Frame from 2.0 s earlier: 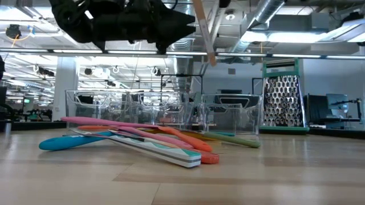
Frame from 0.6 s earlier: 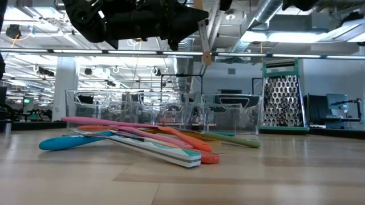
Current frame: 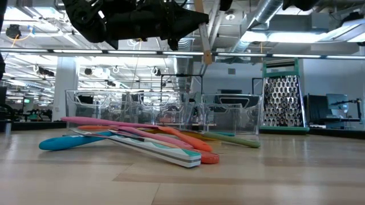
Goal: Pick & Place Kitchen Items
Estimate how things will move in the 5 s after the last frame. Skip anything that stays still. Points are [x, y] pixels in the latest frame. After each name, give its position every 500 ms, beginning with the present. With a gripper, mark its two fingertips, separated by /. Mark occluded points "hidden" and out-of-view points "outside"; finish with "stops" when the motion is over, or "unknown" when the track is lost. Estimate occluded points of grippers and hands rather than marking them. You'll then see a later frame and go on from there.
red spatula with wooden handle: [201, 16] [201, 16] [189, 14] [159, 16] [137, 34] [130, 65] [123, 90] [113, 93] [106, 97] [103, 103] [101, 109]
robot's left gripper: [207, 17]/[207, 17] [207, 18]/[207, 18] [198, 20]/[198, 19] [160, 22]/[160, 21] [132, 43]/[132, 43] [118, 71]/[118, 71] [115, 99]/[115, 99] [101, 97]/[102, 97] [93, 111]/[93, 111] [97, 110]/[99, 109] [100, 105]/[104, 105]
robot's right gripper: outside outside outside outside [252, 18]/[252, 19] [260, 35]/[260, 35] stops

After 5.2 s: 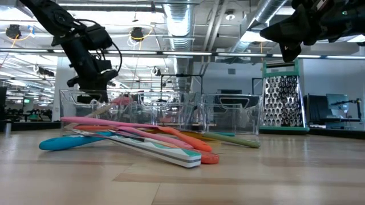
robot's left gripper: [103, 101]/[107, 101] [108, 70]/[111, 69] [116, 51]/[117, 50] [123, 30]/[123, 30] outside outside outside outside outside outside [99, 7]/[99, 7]
robot's right gripper: [260, 34]/[260, 34] [260, 34]/[260, 34] [259, 22]/[259, 22] [258, 24]/[258, 24] [256, 22]/[256, 22] [256, 22]/[256, 22] [256, 23]/[256, 23] [256, 22]/[256, 22] [253, 25]/[253, 25] [236, 19]/[236, 19] [193, 6]/[193, 6]

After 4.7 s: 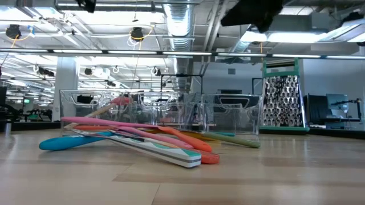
robot's left gripper: outside [96, 37]/[96, 37] [107, 52]/[107, 52] [111, 84]/[111, 84] [119, 73]/[120, 73] [116, 86]/[116, 85] [95, 107]/[101, 103] [89, 121]/[102, 111] [99, 127]/[112, 116] [98, 135]/[111, 124] [100, 133]/[109, 125]
robot's right gripper: [221, 22]/[221, 22] [180, 15]/[180, 15] [189, 18]/[189, 18] [244, 18]/[244, 18] [266, 25]/[266, 25] [263, 31]/[263, 31] [260, 40]/[260, 40] stops

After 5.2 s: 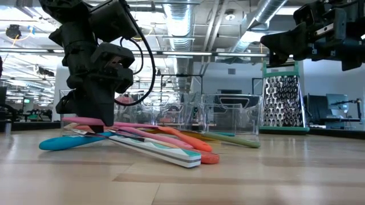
pink silicone spatula: [113, 124] [113, 124] [112, 125] [121, 77] [125, 42] [150, 24] [149, 30] [132, 53] [117, 75] [112, 95] [107, 112]
robot's left gripper: [101, 133]/[108, 126] [101, 132]/[107, 127] [99, 130]/[102, 129] [112, 79]/[113, 77] [116, 48]/[117, 47] [141, 35]/[142, 34] [157, 35]/[157, 34] [130, 56]/[130, 55] [109, 82]/[110, 81] [102, 102]/[103, 102] [99, 116]/[100, 116]
robot's right gripper: [260, 39]/[260, 39] [260, 39]/[260, 39] [260, 39]/[260, 39] [260, 39]/[260, 39] [260, 40]/[260, 40] [260, 33]/[260, 33] [261, 24]/[261, 24] [261, 25]/[261, 25] [260, 29]/[260, 29] stops

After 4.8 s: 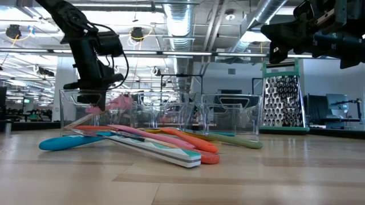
pink silicone spatula: [108, 106] [106, 120] [104, 126] stops
robot's left gripper: [101, 110]/[102, 110] [96, 122]/[97, 122] [97, 121]/[101, 121] [105, 105]/[108, 104] [121, 66]/[121, 66] [126, 7]/[126, 7] outside outside [119, 7]/[119, 7] [116, 13]/[116, 13] [116, 13]/[116, 13]
robot's right gripper: [260, 29]/[260, 29] [260, 31]/[260, 31] [260, 33]/[260, 33] [260, 33]/[260, 33] [260, 33]/[260, 33] [260, 33]/[260, 33] [260, 29]/[260, 29] [253, 37]/[253, 37] [239, 35]/[239, 35] [210, 55]/[210, 55] [212, 62]/[212, 62]

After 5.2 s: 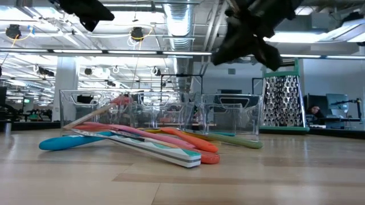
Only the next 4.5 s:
orange silicone utensil: [189, 138] [189, 138] [189, 138] [189, 138] [189, 138] [189, 138] [189, 138] [190, 139] [193, 138] [184, 113]
robot's left gripper: [113, 19]/[113, 19] [109, 25]/[109, 25] [109, 25]/[109, 25] [109, 25]/[109, 25] [109, 25]/[109, 25] [109, 25]/[109, 25] [108, 30]/[108, 30] stops
robot's right gripper: [213, 64]/[213, 64] [190, 74]/[190, 74] [174, 98]/[175, 99] [168, 96]/[172, 99] [176, 76]/[176, 76] [187, 92]/[188, 92] [176, 112]/[181, 113] [176, 140]/[188, 140] [180, 140]/[184, 140] [169, 124]/[171, 125]

